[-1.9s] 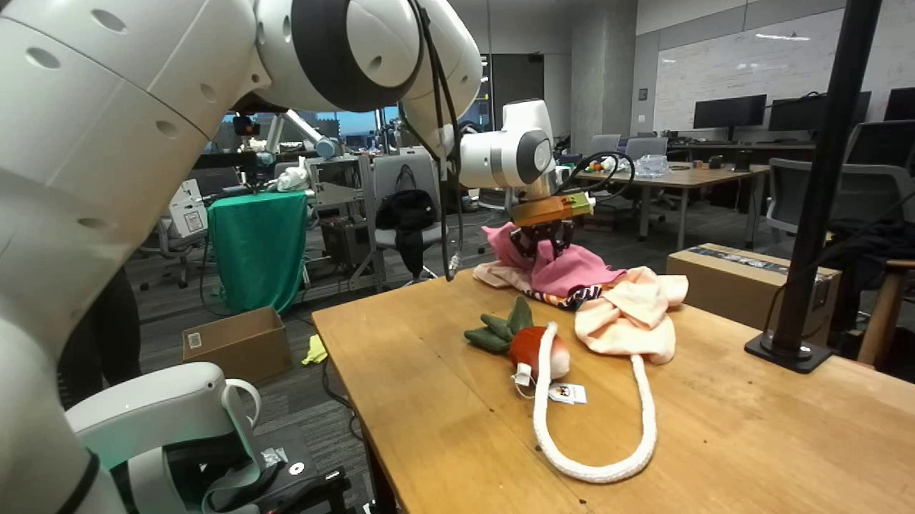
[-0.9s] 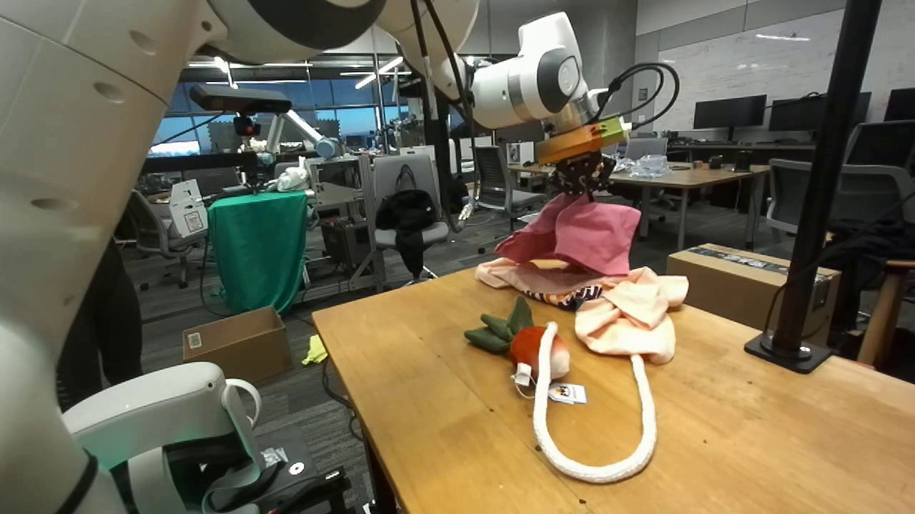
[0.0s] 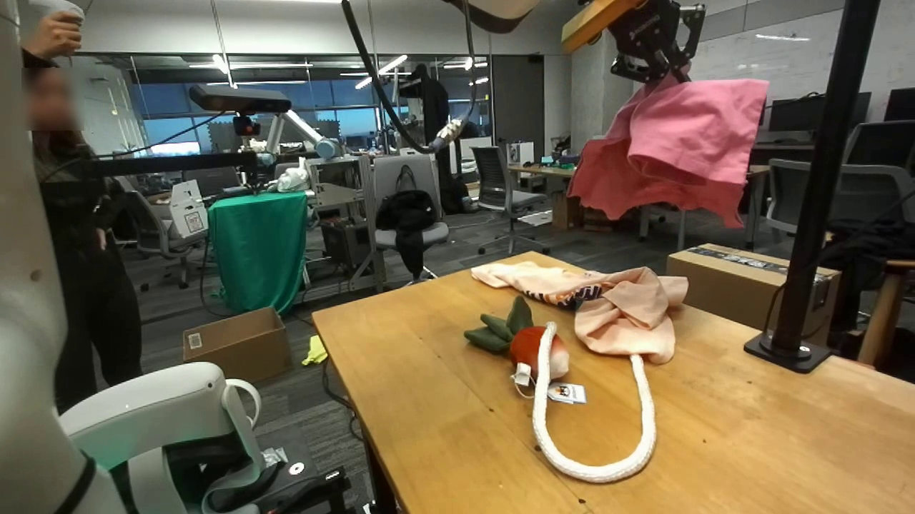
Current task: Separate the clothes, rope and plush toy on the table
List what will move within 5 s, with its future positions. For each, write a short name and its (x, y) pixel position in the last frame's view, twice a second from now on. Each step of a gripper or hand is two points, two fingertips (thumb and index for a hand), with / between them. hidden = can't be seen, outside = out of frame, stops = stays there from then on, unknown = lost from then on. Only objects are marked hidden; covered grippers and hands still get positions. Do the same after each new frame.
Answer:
pink cloth: (672, 148) (646, 139) (583, 140) (522, 165) (476, 213) (451, 248) (428, 281) (413, 277) (400, 267) (394, 265) (395, 282)
human hand on the left: (66, 14)/(82, 24) (45, 9)/(59, 16) (34, 14)/(50, 20) (49, 42)/(69, 48) (60, 69)/(79, 75) (75, 78)/(94, 85) (91, 85)/(109, 93) (99, 91)/(117, 99) (105, 97)/(124, 105) (107, 103)/(126, 112) (109, 104)/(129, 112)
human hand on the right: (99, 233)/(103, 248) (99, 233)/(103, 248) (99, 233)/(103, 248) (99, 233)/(103, 248) (126, 263)/(137, 277) (123, 270)/(134, 286) (114, 274)/(124, 291) (117, 273)/(127, 290) (122, 271)/(132, 289) stops
gripper: (691, 88)/(686, 91) (680, 68)/(674, 71) (617, 75)/(612, 76) (544, 109)/(540, 109) (488, 163)/(484, 162) (439, 211)/(436, 210) (409, 240)/(406, 238) (388, 219)/(385, 217) (390, 211)/(387, 209) (394, 226)/(392, 224) (395, 242)/(385, 232)

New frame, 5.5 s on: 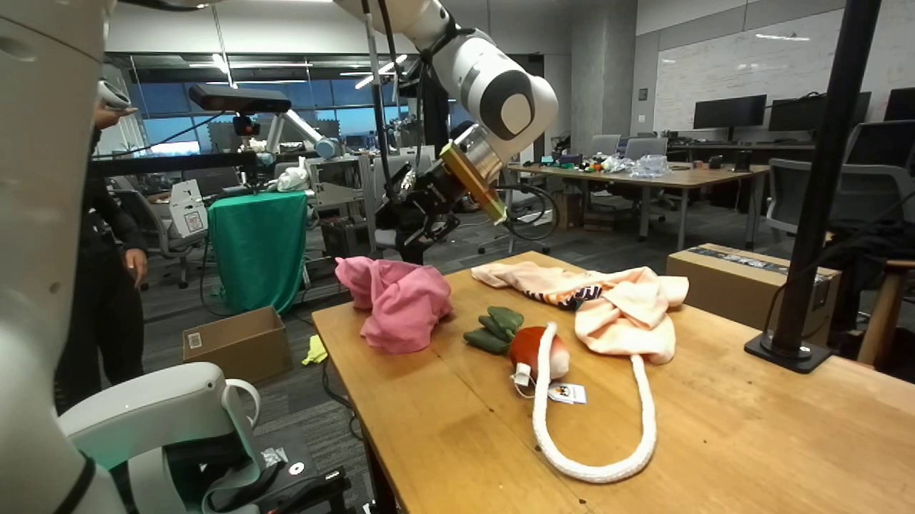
human hand on the left: (113, 101)/(136, 110) (109, 101)/(133, 110) (73, 56)/(94, 60) (7, 51)/(26, 59) outside outside outside (21, 130)/(44, 133) (43, 135)/(66, 140) (63, 137)/(86, 145) (64, 143)/(82, 150)
human hand on the right: (127, 268)/(137, 287) (121, 282)/(133, 299) (117, 286)/(129, 301) (100, 295)/(110, 311) (83, 304)/(89, 320) outside outside outside (85, 304)/(93, 321) (89, 300)/(102, 317) (93, 298)/(106, 316)
gripper: (405, 246)/(378, 218) (438, 255)/(400, 223) (492, 233)/(445, 211) (539, 174)/(479, 159) (574, 205)/(497, 191) (579, 271)/(489, 247) (578, 310)/(489, 283) (601, 316)/(520, 295) (571, 333)/(504, 310) (527, 346)/(473, 322) (520, 344)/(470, 320)

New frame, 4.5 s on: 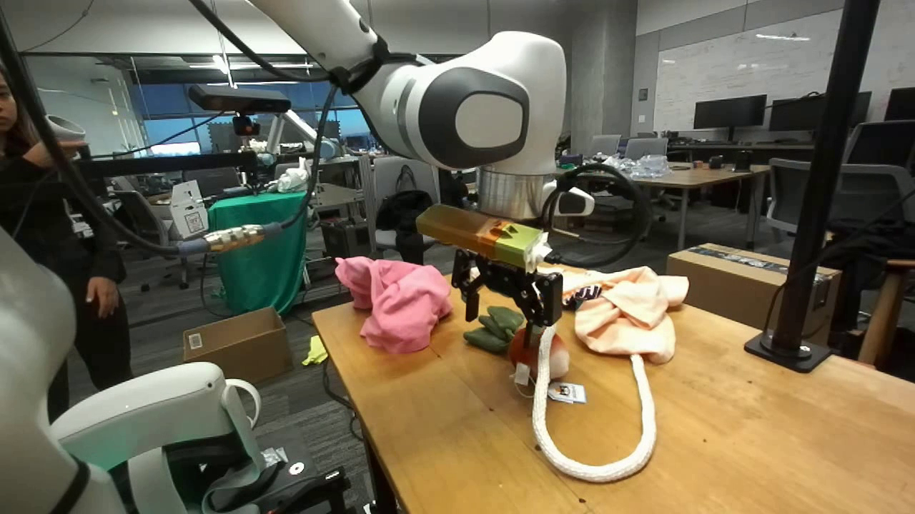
plush radish with green leaves: (522, 344) (522, 344) (524, 344) (528, 346) (532, 350) (534, 352) (540, 357) (552, 350) (590, 323) (631, 299) (672, 291)
white rope: (595, 408) (595, 408) (596, 407) (604, 411) (617, 417) (619, 418) (621, 419) (633, 421) (646, 424) stops
human hand on the left: (63, 137)/(86, 144) (64, 142)/(82, 150) (67, 148)/(82, 155) (69, 153)/(82, 160) (69, 156)/(82, 163) (68, 158)/(81, 167) (62, 153)/(78, 162) (33, 128)/(54, 135) (5, 116)/(21, 125) (14, 110)/(32, 118) (41, 99)/(65, 106)
human hand on the right: (89, 300)/(101, 317) (93, 299)/(106, 316) (95, 295)/(107, 312) (98, 293)/(110, 311) (100, 291)/(112, 310) (99, 290)/(112, 308) (98, 290)/(111, 309) (94, 293)/(107, 312) (94, 294)/(106, 312) (99, 293)/(110, 312) (106, 294)/(115, 313)
gripper: (529, 346)/(474, 321) (519, 344)/(469, 320) (528, 342)/(480, 318) (545, 350)/(497, 325) (559, 357)/(511, 333) (553, 360)/(527, 347) (551, 358)/(546, 355) (563, 347)/(558, 344) (593, 315)/(587, 312) (634, 288)/(627, 285) (674, 273)/(666, 271)

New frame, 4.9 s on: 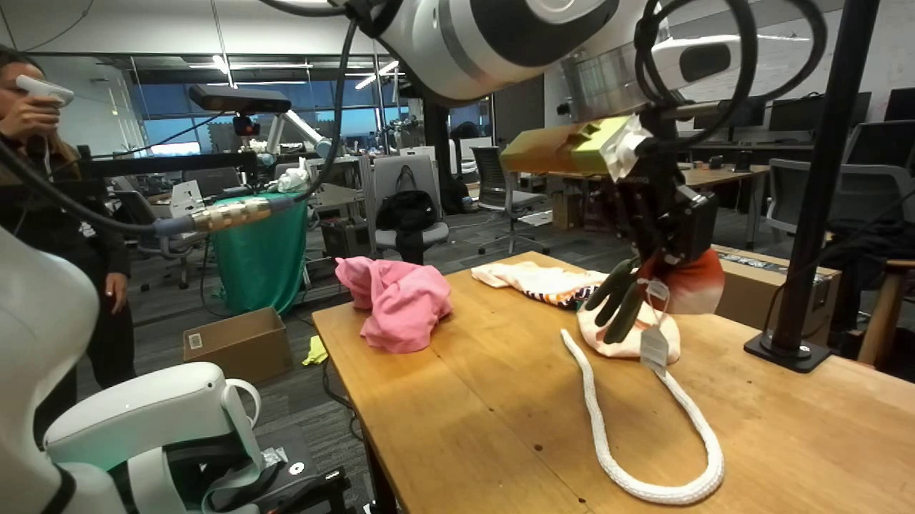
plush radish with green leaves: (662, 291) (739, 289) (817, 286) (890, 288) (904, 346) (901, 356) (894, 365) (887, 374) stops
human hand on the left: (37, 96)/(61, 103) (66, 123)/(89, 129) (96, 150)/(116, 155) (124, 176)/(143, 180) (143, 174)/(163, 177) outside outside outside outside outside outside
gripper: (665, 279)/(657, 276) (761, 235)/(750, 235) (890, 221)/(875, 222) outside outside outside outside outside/(900, 333) outside/(807, 345) (825, 382)/(727, 359) (787, 403)/(696, 384)

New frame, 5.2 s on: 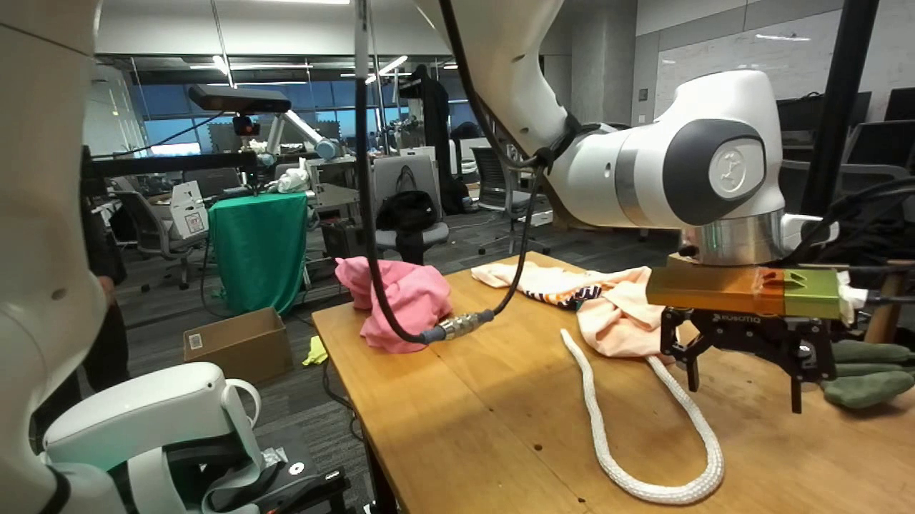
human hand on the left: outside outside (87, 196)/(104, 196) (103, 193)/(122, 190) (109, 193)/(129, 190) (110, 195)/(129, 192) (109, 196)/(127, 194) (106, 202)/(123, 201) (96, 215)/(111, 217) outside outside
gripper: (792, 408)/(698, 390) (810, 417)/(706, 399) (772, 402)/(679, 387) (743, 401)/(659, 389) (726, 401)/(648, 391) (723, 405)/(646, 393) (720, 404)/(657, 395) (706, 401)/(688, 398) (702, 402)/(693, 400) (704, 407)/(695, 405) (709, 419)/(699, 416)

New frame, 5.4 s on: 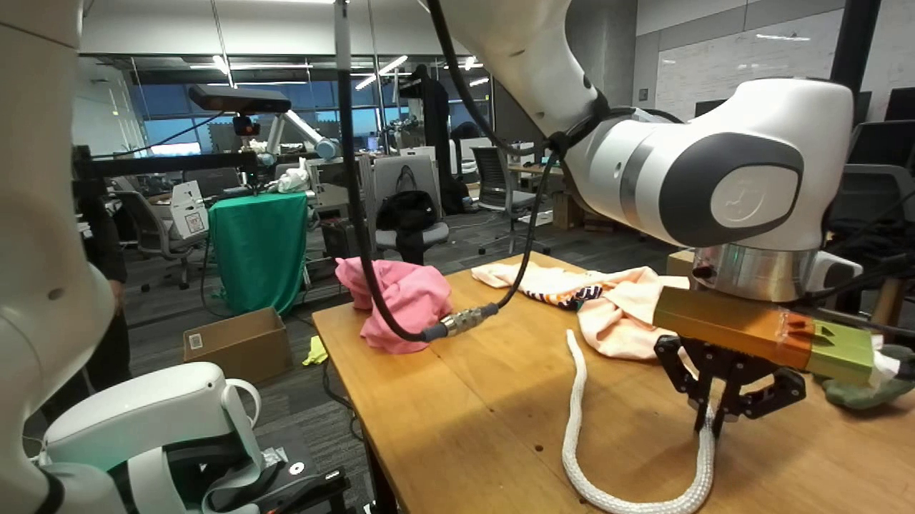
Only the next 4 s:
white rope: (638, 431) (627, 440) (616, 450) (603, 460) (596, 469) (591, 475) stops
human hand on the right: (112, 297)/(116, 311) outside outside outside outside outside outside outside (113, 317)/(126, 327)
gripper: (712, 436)/(702, 432) (711, 463)/(700, 458) (708, 493)/(697, 486) outside outside outside outside outside/(584, 497) (650, 390)/(549, 345)

